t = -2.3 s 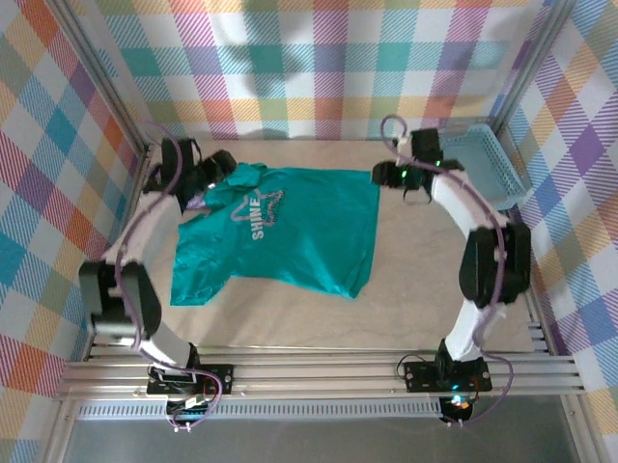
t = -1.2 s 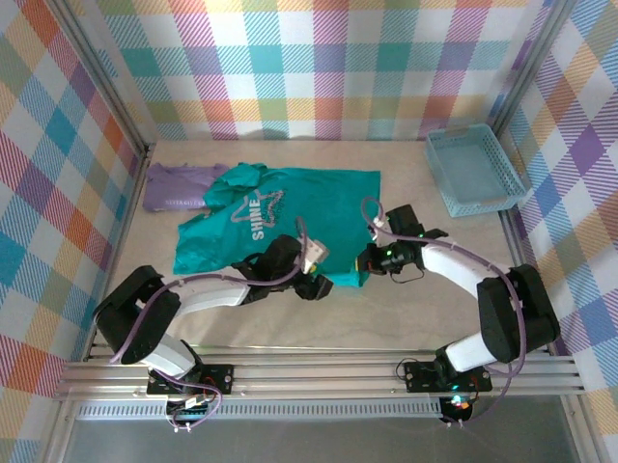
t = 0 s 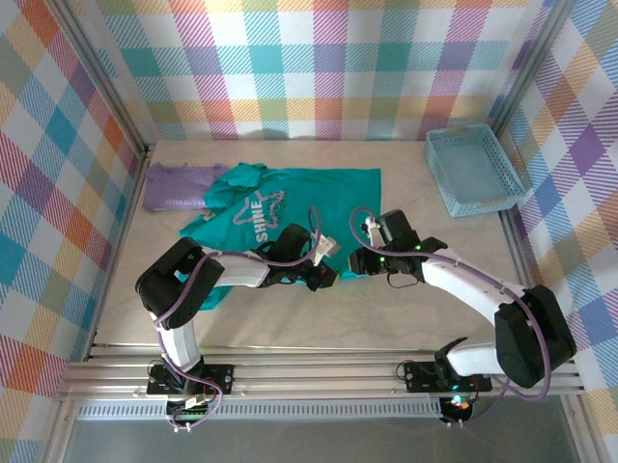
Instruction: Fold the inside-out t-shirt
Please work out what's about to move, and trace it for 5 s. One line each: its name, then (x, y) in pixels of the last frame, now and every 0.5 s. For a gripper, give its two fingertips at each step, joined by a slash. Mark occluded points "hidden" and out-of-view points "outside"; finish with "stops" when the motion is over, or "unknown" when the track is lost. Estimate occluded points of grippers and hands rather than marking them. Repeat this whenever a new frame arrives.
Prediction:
robot's right gripper: (354, 262)/(366, 260) (362, 252)/(370, 251) (355, 260)/(369, 257) (351, 264)/(362, 261) (358, 253)/(363, 251) (366, 255)/(366, 255) (366, 268)/(366, 268) (378, 268)/(386, 271) (363, 279)/(377, 280) (366, 276)/(373, 276) (366, 268)/(366, 268)

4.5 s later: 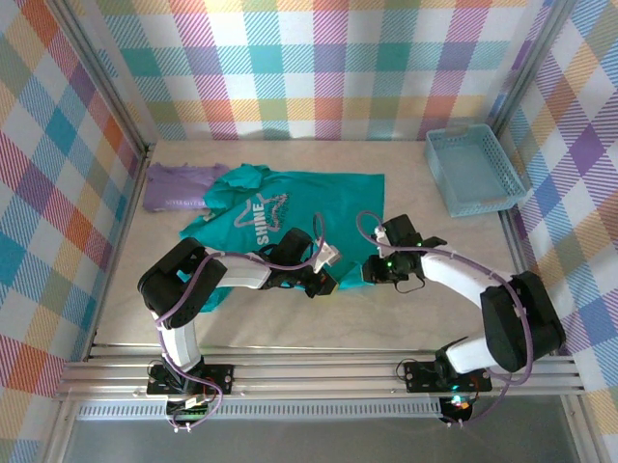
robot's left gripper: (337, 287)/(337, 287) (338, 287)/(338, 287) (339, 285)/(341, 287) (337, 283)/(342, 289) (329, 266)/(335, 272) (315, 251)/(323, 256) (304, 246)/(314, 251) (256, 241)/(271, 240) (231, 285)/(247, 280) (209, 321)/(225, 315) (216, 328)/(230, 323)
robot's right gripper: (365, 276)/(372, 275) (366, 268)/(366, 268) (373, 282)/(377, 283) (376, 279)/(385, 282) (370, 281)/(377, 282) (374, 281)/(374, 281) (371, 283)/(375, 283) (382, 271)/(382, 271) (400, 239)/(400, 239) (395, 238)/(395, 238) (394, 237)/(394, 237)

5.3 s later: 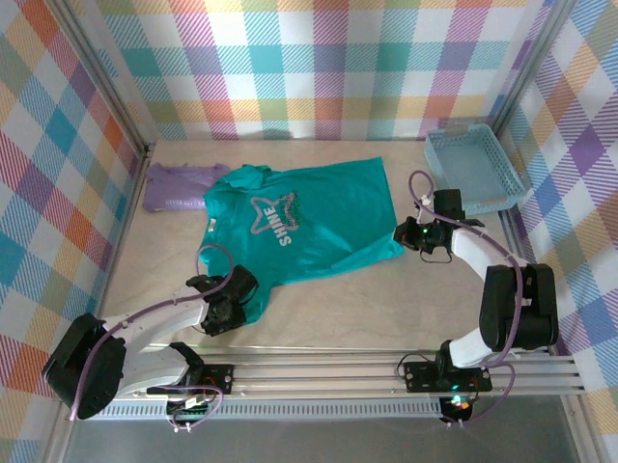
teal t-shirt: (294, 227) (294, 227) (307, 183) (304, 199) (314, 201) (320, 217) (326, 233) stops
robot's left gripper: (222, 327)/(230, 324) (227, 314)/(228, 314) (155, 170)/(155, 170) (152, 102)/(152, 101) (167, 101)/(167, 101) (64, 138)/(64, 138) (150, 92)/(150, 92) (254, 124)/(263, 122) (245, 153)/(264, 149) (245, 208)/(263, 201) (244, 216)/(262, 209)
robot's right gripper: (394, 237)/(394, 237) (395, 234)/(395, 234) (443, 153)/(443, 153) (468, 117)/(468, 117) (448, 116)/(448, 116) (500, 144)/(500, 144) (477, 118)/(477, 118) (411, 131)/(416, 131) (390, 165)/(408, 167) (372, 182)/(386, 188) (384, 183)/(396, 191)

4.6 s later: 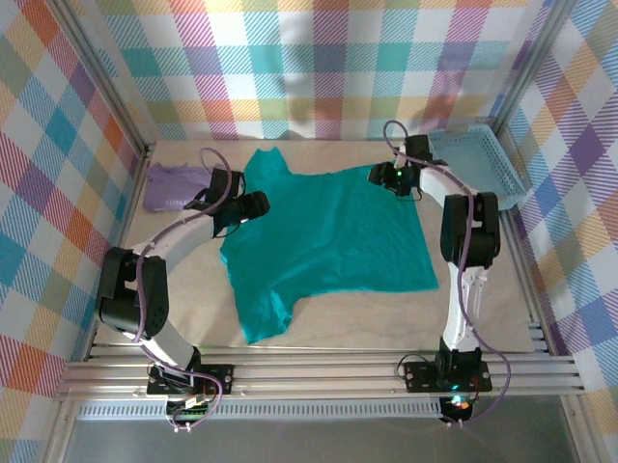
teal t-shirt: (321, 236) (325, 235) (330, 233) stops
robot's left gripper: (245, 210)/(263, 204) (244, 221)/(262, 214) (245, 228)/(264, 221) (244, 298)/(261, 293) (250, 334)/(264, 332) (254, 330)/(267, 328) (257, 327)/(270, 326) (257, 331)/(262, 330) (261, 324)/(261, 324) (262, 321)/(262, 321) (262, 319)/(262, 319)
robot's right gripper: (372, 179)/(386, 185) (387, 182)/(399, 191) (392, 182)/(405, 191) (398, 237)/(415, 246) (395, 247)/(413, 255) (395, 246)/(413, 254) (395, 246)/(413, 254) (396, 246)/(414, 254) (425, 257)/(446, 270) (438, 283)/(452, 293) (441, 283)/(451, 291)

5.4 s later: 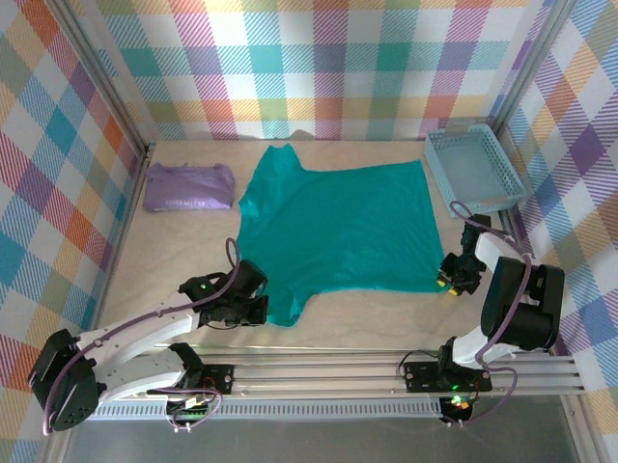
teal t-shirt: (333, 233) (334, 224) (335, 217) (335, 213) stops
robot's left gripper: (261, 315)/(261, 315) (255, 293)/(255, 293) (251, 249)/(251, 249) (252, 233)/(253, 233) (252, 225)/(252, 225) (255, 210)/(258, 210) (246, 223)/(258, 218) (255, 246)/(265, 241) (254, 248)/(264, 244) stops
robot's right gripper: (443, 284)/(449, 289) (444, 275)/(446, 276) (443, 243)/(445, 245) (439, 232)/(440, 234) (436, 226)/(438, 227) (435, 215)/(445, 221) (372, 216)/(386, 220) (292, 210)/(306, 210) (284, 214)/(296, 212) (289, 213)/(291, 213) (303, 206)/(306, 206)

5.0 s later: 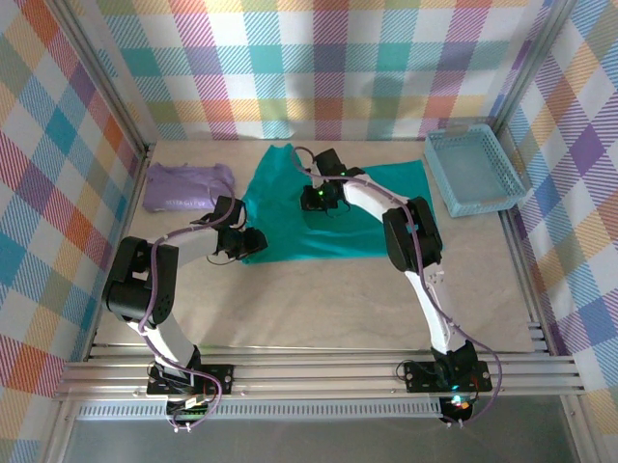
teal t-shirt: (335, 210) (335, 210) (335, 210) (334, 225) (332, 251) (332, 256) stops
robot's left gripper: (253, 250)/(262, 245) (252, 249)/(263, 244) (261, 230)/(273, 224) (266, 244)/(277, 239) (254, 287)/(266, 282) (260, 209)/(275, 203) (264, 207)/(279, 203) (262, 190)/(276, 186) (264, 180)/(277, 177) (264, 182)/(273, 181) (267, 181)/(267, 181)
robot's right gripper: (303, 207)/(305, 207) (319, 207)/(327, 208) (398, 218)/(413, 222) (406, 236)/(419, 239) (411, 277)/(426, 283) (410, 203)/(428, 208) (414, 201)/(431, 204) (419, 203)/(424, 203) (420, 203)/(422, 203) stops

